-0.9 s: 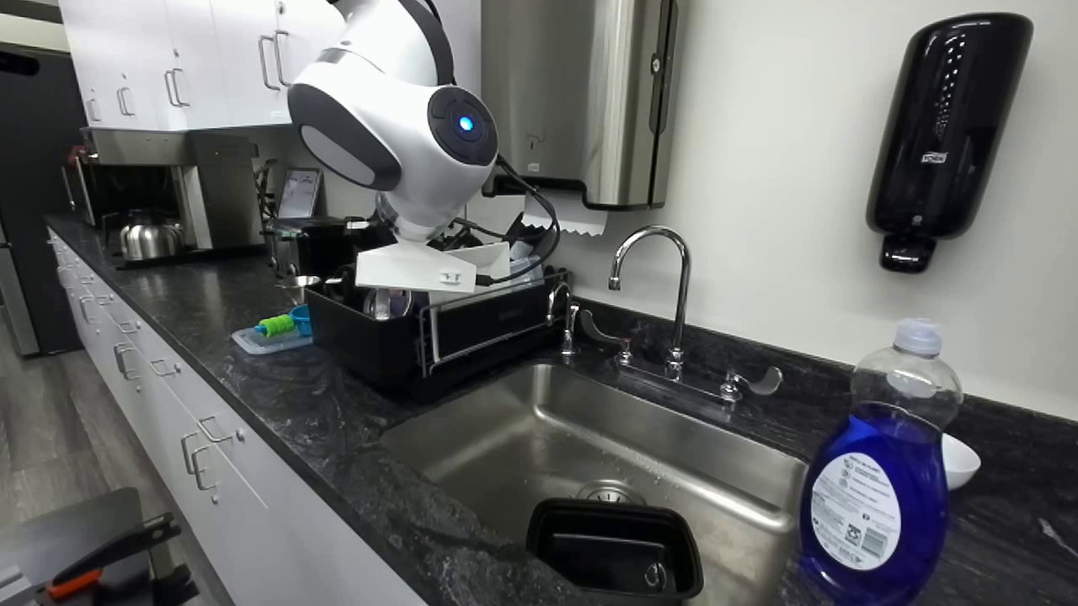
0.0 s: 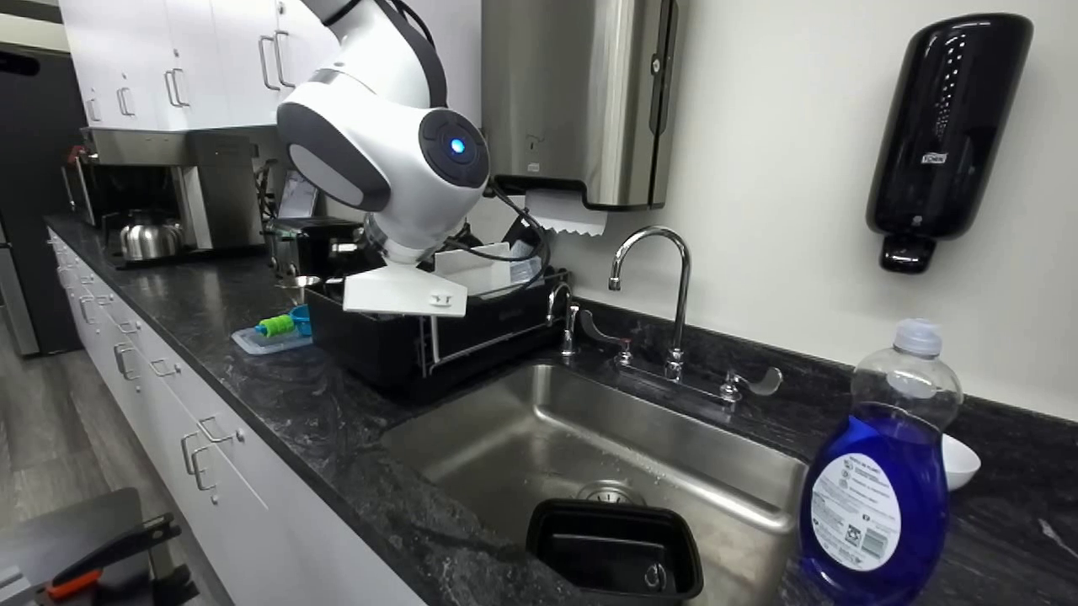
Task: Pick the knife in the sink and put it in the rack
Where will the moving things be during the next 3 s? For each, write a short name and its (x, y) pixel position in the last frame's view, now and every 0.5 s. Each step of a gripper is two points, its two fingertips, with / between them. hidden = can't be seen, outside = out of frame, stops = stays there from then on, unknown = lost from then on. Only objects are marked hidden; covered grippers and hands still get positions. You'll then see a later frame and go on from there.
gripper: (381, 280)/(363, 279) (384, 296)/(332, 292) (381, 279)/(318, 282) (363, 240)/(301, 250) (354, 232)/(296, 246) (365, 243)/(320, 261) (372, 253)/(340, 273)

